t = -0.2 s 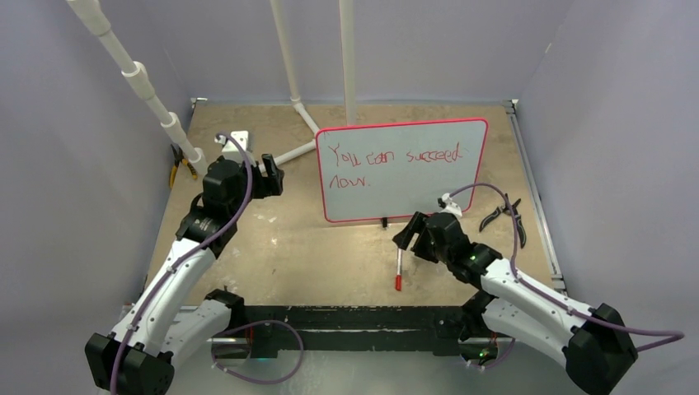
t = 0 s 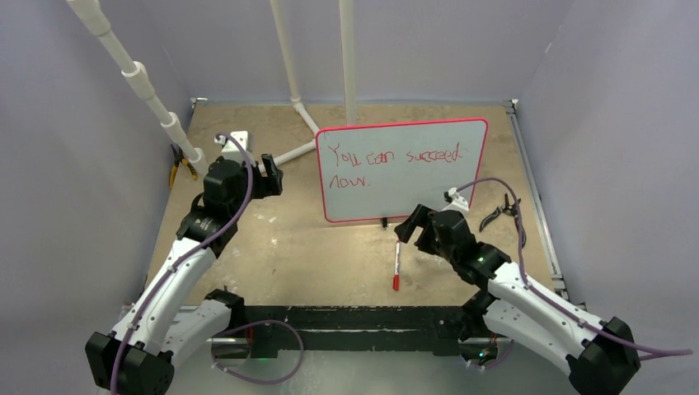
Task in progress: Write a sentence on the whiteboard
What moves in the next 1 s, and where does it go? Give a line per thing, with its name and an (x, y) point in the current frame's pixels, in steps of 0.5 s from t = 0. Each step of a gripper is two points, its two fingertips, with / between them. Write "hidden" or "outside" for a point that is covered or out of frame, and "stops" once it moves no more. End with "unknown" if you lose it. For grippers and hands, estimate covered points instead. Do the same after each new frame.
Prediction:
robot's left gripper: (253, 172)/(281, 172) (242, 172)/(274, 170) (219, 166)/(254, 159)
robot's right gripper: (396, 228)/(420, 237) (410, 173)/(440, 175) (464, 152)/(496, 158)

